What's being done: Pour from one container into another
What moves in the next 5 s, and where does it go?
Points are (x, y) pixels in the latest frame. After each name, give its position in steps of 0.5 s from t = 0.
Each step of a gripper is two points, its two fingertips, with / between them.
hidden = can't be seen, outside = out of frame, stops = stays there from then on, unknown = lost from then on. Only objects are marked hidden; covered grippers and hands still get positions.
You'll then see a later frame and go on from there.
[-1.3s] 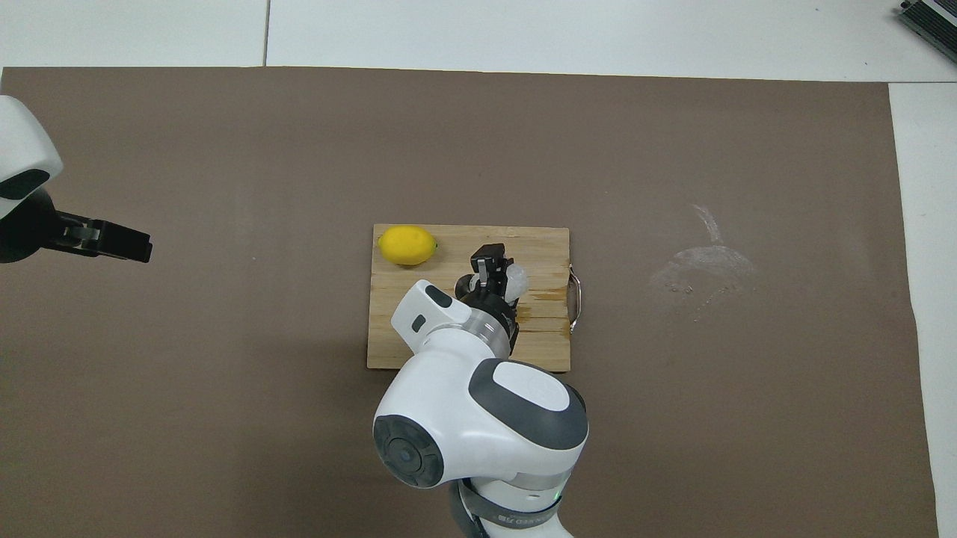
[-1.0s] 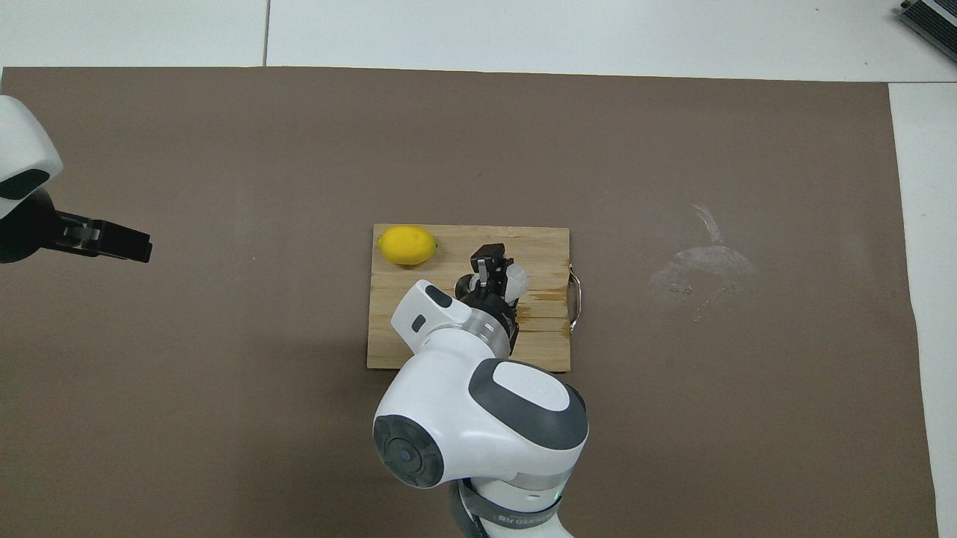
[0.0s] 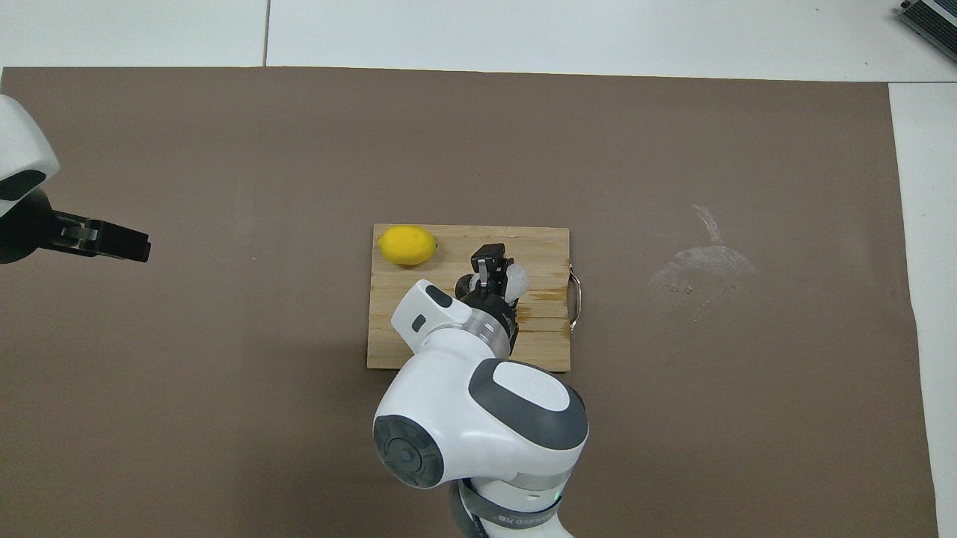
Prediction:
small clear plastic cup: (508, 281) (511, 281) (515, 281) (522, 281) hidden (571, 275) (622, 279) (663, 287) (680, 295) (686, 302) (686, 303)
robot's right gripper: (506, 257)/(512, 289) (508, 257)/(512, 290) (513, 259)/(514, 292) (522, 261)/(518, 295) (544, 259)/(539, 293) (578, 256)/(575, 289) (618, 263)/(620, 294) (662, 273)/(667, 302) (673, 281)/(680, 310) (678, 284)/(685, 320) (698, 264)/(707, 317)

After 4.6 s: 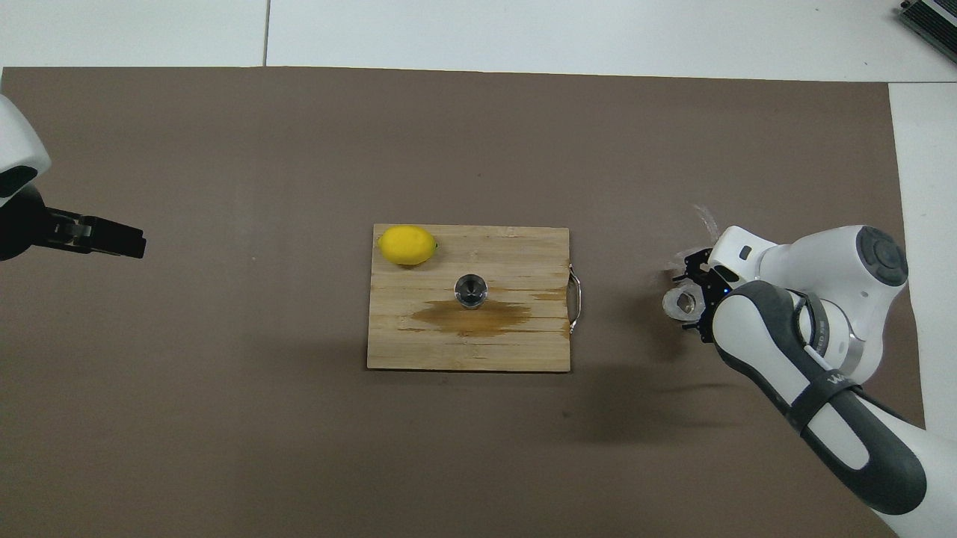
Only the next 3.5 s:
robot's left gripper: (137, 246)/(56, 235) (129, 241)/(45, 235) (127, 241)/(42, 234) (130, 241)/(46, 235) (126, 243)/(40, 237) (120, 246)/(34, 240) (108, 240)/(20, 235) (113, 243)/(27, 234)
robot's right gripper: (678, 281)/(686, 322) (701, 263)/(710, 317) (752, 216)/(749, 278) (768, 188)/(747, 254) (744, 193)/(686, 232) (777, 219)/(702, 223) (806, 236)/(725, 233) (816, 250)/(733, 246)

